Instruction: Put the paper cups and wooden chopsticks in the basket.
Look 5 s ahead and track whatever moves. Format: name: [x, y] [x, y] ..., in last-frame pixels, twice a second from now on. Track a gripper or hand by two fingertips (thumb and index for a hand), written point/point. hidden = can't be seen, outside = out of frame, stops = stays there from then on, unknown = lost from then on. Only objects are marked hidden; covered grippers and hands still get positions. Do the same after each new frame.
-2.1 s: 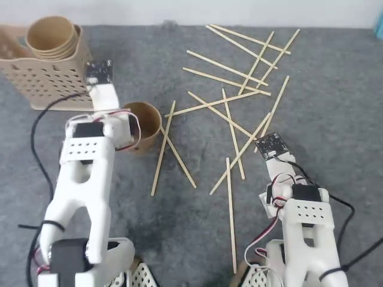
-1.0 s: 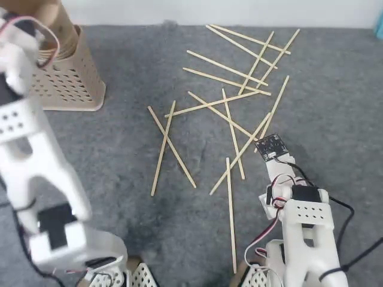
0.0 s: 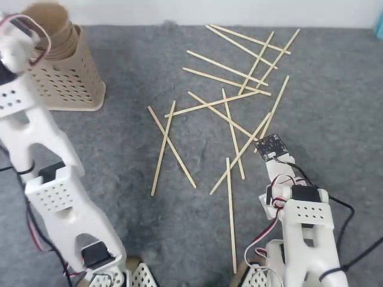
brown paper cup: [47, 25] [48, 30] [50, 33] stops
wooden chopstick: [272, 114] [272, 114] [272, 114] [272, 114] [272, 114] [272, 114] [272, 114] hidden [303, 113] [316, 95] [333, 94]
left gripper: [25, 33]/[34, 28] [13, 53]/[25, 46] [15, 78]/[31, 67] [84, 133]/[102, 124] [104, 155]/[119, 151] stops
right gripper: [274, 201]/[284, 199] [291, 191]/[301, 190] [311, 172]/[322, 173] [320, 133]/[332, 135] [290, 121]/[303, 123] [285, 112]/[296, 114] [283, 105]/[291, 106] [290, 100]/[294, 100] [301, 79]/[305, 80] [327, 54]/[331, 56] [357, 25]/[364, 27]

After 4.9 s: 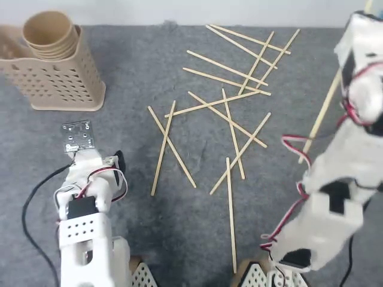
wooden chopstick: [335, 81] [325, 148] [311, 124] [309, 80] [309, 50] hidden hidden hidden hidden hidden hidden
right gripper: [359, 13]/[366, 15] [351, 75]/[358, 77] [332, 70]/[338, 72] [331, 36]/[337, 37] [323, 7]/[328, 8] [306, 4]/[312, 4] [303, 18]/[309, 19] [300, 41]/[306, 44] [296, 64]/[304, 68] [287, 71]/[295, 75] [277, 74]/[283, 77]
hand on the right: outside outside outside outside [338, 286]/[345, 250] [301, 281]/[308, 240] [288, 276]/[293, 239] outside outside outside outside

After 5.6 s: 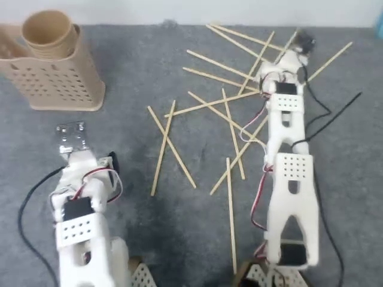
wooden chopstick: [324, 67] [324, 67] [324, 67] [324, 67] [324, 67] [325, 68] [319, 64] [310, 59] [301, 53] [297, 50] [297, 50]
wooden chopstick: [278, 59] [262, 70] [257, 72] [289, 54] [299, 71] [302, 80] [305, 87] [309, 93] [313, 100] [298, 80] [286, 91]
wooden chopstick: [242, 47] [234, 55] [227, 61] stops
wooden chopstick: [227, 68] [221, 74] [216, 80] stops
wooden chopstick: [227, 81] [226, 86] [225, 90] stops
wooden chopstick: [256, 63] [241, 74] [229, 83] stops
wooden chopstick: [212, 104] [211, 110] [209, 115] stops
right gripper: [265, 78]/[269, 80] [261, 93]/[265, 93] [265, 101]/[269, 100] [300, 90]/[304, 88] [314, 102]/[318, 101] [319, 109]/[323, 107] [320, 115]/[324, 114] [321, 122]/[325, 121] [321, 129]/[326, 128] [307, 114]/[311, 113] [300, 122]/[303, 120]

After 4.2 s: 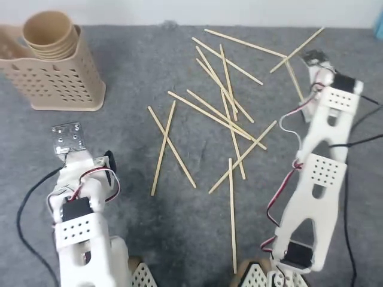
wooden chopstick: [300, 94] [297, 71] [279, 105] [283, 113] [288, 119] [290, 121] [292, 122] [296, 122] [313, 119] [333, 124] [329, 124]
right gripper: [310, 123]/[314, 122] [305, 108]/[309, 106] [296, 132]/[300, 129] [303, 138]/[306, 136] [310, 146]/[314, 143] [308, 141]/[315, 139] [321, 154]/[326, 151] [327, 161]/[331, 158] [338, 160]/[342, 157] [354, 161]/[358, 159] [340, 158]/[346, 156]

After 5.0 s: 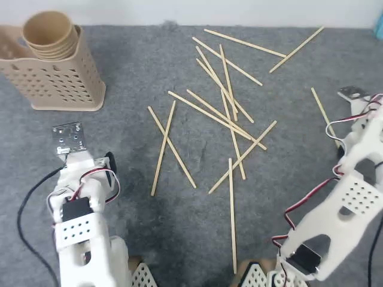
wooden chopstick: [329, 124] [330, 124] [329, 121] [306, 91] [299, 94] [292, 94] [263, 98] [267, 89] [270, 86] [256, 93] [239, 98]
wooden chopstick: [227, 61] [227, 61] [227, 61] [227, 61] [227, 61] [227, 61] [225, 62] [224, 62] [222, 64] [216, 67] [197, 73]
wooden chopstick: [217, 80] [217, 80] [217, 80] [217, 80] [217, 80] [217, 80] [217, 80] [201, 84] [189, 87] [190, 87] [187, 88]
wooden chopstick: [225, 90] [225, 90] [225, 90] [225, 90] [225, 90] [225, 90] [225, 90] [221, 93] [218, 95] stops
wooden chopstick: [229, 83] [229, 83] [229, 83] [229, 83] [229, 83] [229, 83] [227, 83] [211, 89] [204, 94] [217, 94] [222, 97]
wooden chopstick: [242, 157] [242, 157] [242, 157] [242, 157] [242, 157] [242, 157] [238, 160] [234, 163] stops
right gripper: [340, 158]/[346, 156] [347, 166]/[351, 163] [342, 160]/[346, 158] [316, 132]/[320, 131] [307, 136]/[311, 135] [295, 135]/[299, 135] [278, 133]/[282, 131] [289, 124]/[293, 121] [296, 117]/[300, 115] [286, 118]/[289, 114] [276, 119]/[278, 116]

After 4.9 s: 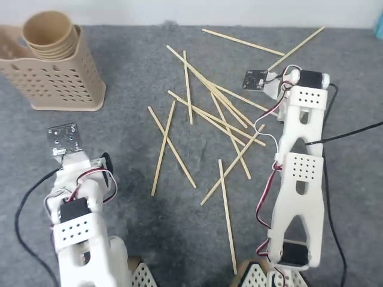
wooden chopstick: [244, 99] [221, 95] [229, 76] [231, 79] [234, 83] [228, 92] [208, 116] [204, 114] [212, 91] [225, 106] [286, 129]
wooden chopstick: [197, 74] [197, 70] [200, 68] [200, 68] [200, 68] [198, 69] [187, 75] stops
wooden chopstick: [188, 88] [183, 88] [186, 87] [186, 87] [187, 87] [181, 90] [155, 108] [133, 126] stops
wooden chopstick: [217, 96] [214, 96] [212, 95] [212, 95] [212, 95] [211, 96] [210, 101] [211, 96] stops
wooden chopstick: [223, 98] [218, 93] [219, 94] [219, 94] [219, 94] [217, 94] [211, 93] [216, 95] stops
wooden chopstick: [221, 123] [220, 123] [220, 123] [220, 123] [220, 123] [220, 123] [219, 124] [217, 132] [217, 136] stops
wooden chopstick: [233, 164] [233, 164] [233, 164] [233, 164] [233, 164] [233, 164] [233, 165] [233, 168] [233, 168] [236, 170] [240, 172]
right gripper: [279, 120]/[282, 116] [261, 118]/[263, 114] [263, 105]/[266, 102] [265, 109]/[268, 106] [268, 114]/[271, 111] [263, 119]/[266, 116] [246, 130]/[249, 127] [243, 142]/[246, 138] [251, 127]/[254, 124] [263, 136]/[266, 133] [321, 165]/[325, 162]

